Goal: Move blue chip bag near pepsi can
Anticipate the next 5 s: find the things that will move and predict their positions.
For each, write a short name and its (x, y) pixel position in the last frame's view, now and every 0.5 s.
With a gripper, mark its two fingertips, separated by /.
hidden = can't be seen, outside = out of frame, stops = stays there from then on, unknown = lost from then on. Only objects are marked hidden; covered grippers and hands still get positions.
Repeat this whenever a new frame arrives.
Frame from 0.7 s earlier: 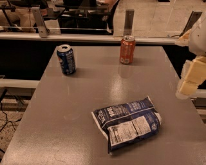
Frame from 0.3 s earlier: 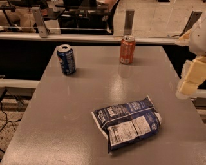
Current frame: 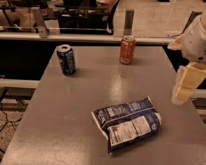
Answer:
blue chip bag: (127, 124) (127, 124) (127, 124) (127, 124) (127, 124) (127, 124) (126, 124) (122, 120) (112, 107) (101, 95) (89, 86)
robot gripper with yellow fingers: (168, 47)/(176, 102) (156, 59)/(168, 116) (148, 68)/(162, 127) (141, 76)/(158, 135) (136, 82)/(155, 140) (132, 89)/(151, 142) (131, 99)/(145, 135) (128, 102)/(137, 124) (119, 92)/(125, 107) (109, 82)/(112, 93) (97, 74)/(100, 83)

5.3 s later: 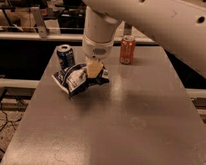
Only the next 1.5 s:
blue chip bag: (80, 79) (72, 77) (72, 78) (73, 80)
robot gripper with yellow fingers: (89, 69)/(91, 77) (82, 67)/(83, 76) (79, 67)/(80, 78) (79, 67)/(80, 82)

